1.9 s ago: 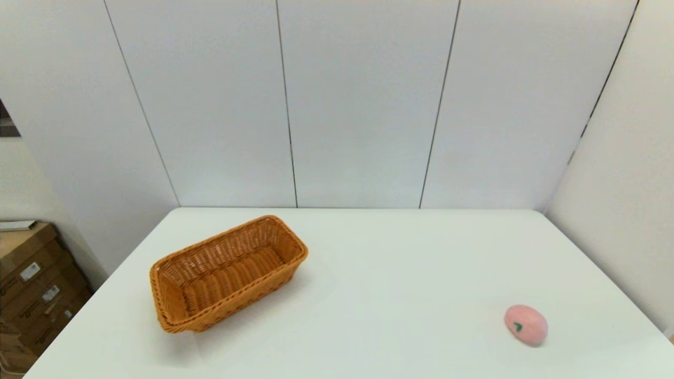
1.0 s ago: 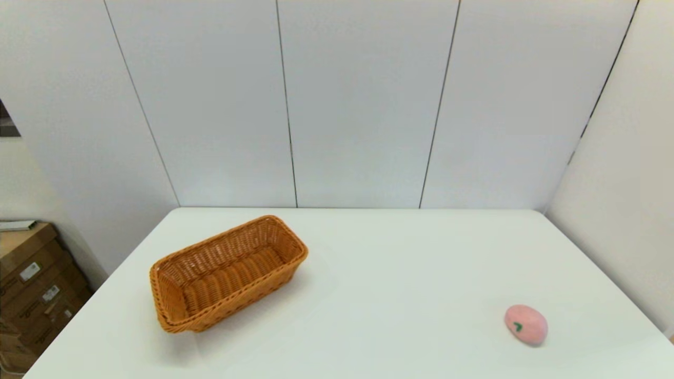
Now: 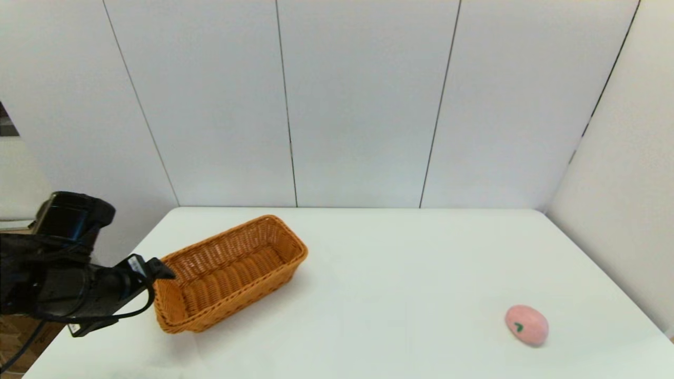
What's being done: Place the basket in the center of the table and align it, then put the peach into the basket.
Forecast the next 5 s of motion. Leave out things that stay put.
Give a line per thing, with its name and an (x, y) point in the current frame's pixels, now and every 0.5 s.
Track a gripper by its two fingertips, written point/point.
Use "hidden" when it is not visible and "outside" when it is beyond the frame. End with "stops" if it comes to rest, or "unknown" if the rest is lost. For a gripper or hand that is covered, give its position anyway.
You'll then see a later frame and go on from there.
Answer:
brown wicker basket: (227, 274) (227, 274) (229, 272) (241, 260) (253, 248) (338, 230) (365, 270) (369, 294) (365, 296) stops
robot's left gripper: (114, 323)/(169, 279) (131, 332)/(179, 291) (149, 323)/(177, 298) (161, 308)/(167, 303) (194, 272)/(199, 267) (265, 237)/(270, 233) (300, 276)/(305, 273) (299, 293)/(304, 291) stops

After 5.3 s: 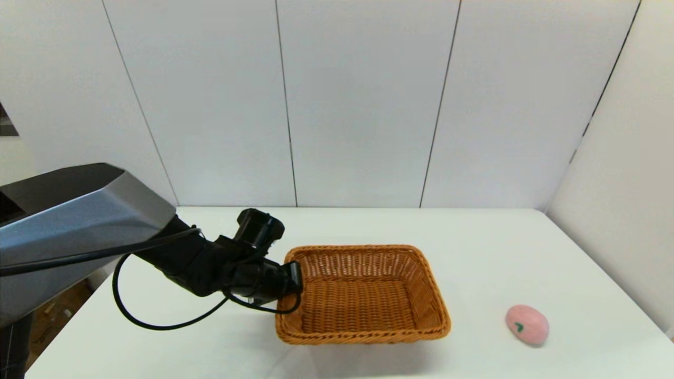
robot's left gripper: (296, 293)/(301, 291) (294, 291)/(305, 287) (286, 291)/(314, 281) (269, 245)/(306, 232) (147, 199)/(190, 194) outside outside outside stops
robot's right gripper: outside outside outside outside outside outside outside outside (575, 358)/(639, 349) (528, 346)/(584, 342) (519, 339)/(572, 338)

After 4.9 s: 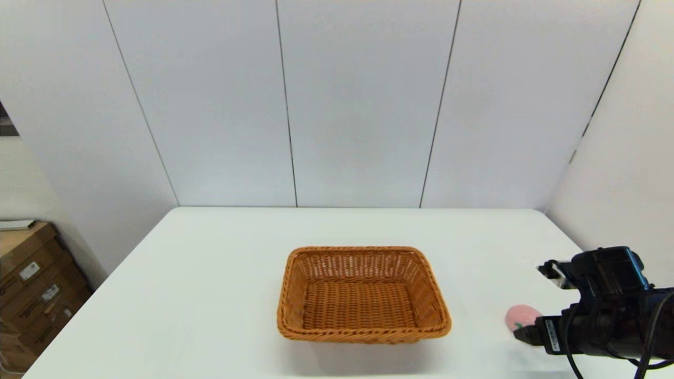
pink peach: (527, 324) (527, 324) (526, 321) (517, 290) (457, 231) (389, 256) (371, 287) (375, 307) (378, 314) stops
robot's right gripper: (521, 343)/(576, 341) (516, 338)/(557, 338) (534, 335)/(536, 335) (524, 300)/(526, 300) (459, 237)/(460, 237) (394, 265)/(395, 264) (373, 297)/(376, 296) (367, 298)/(393, 282) (418, 234)/(457, 225) (526, 232)/(588, 217) (668, 282)/outside

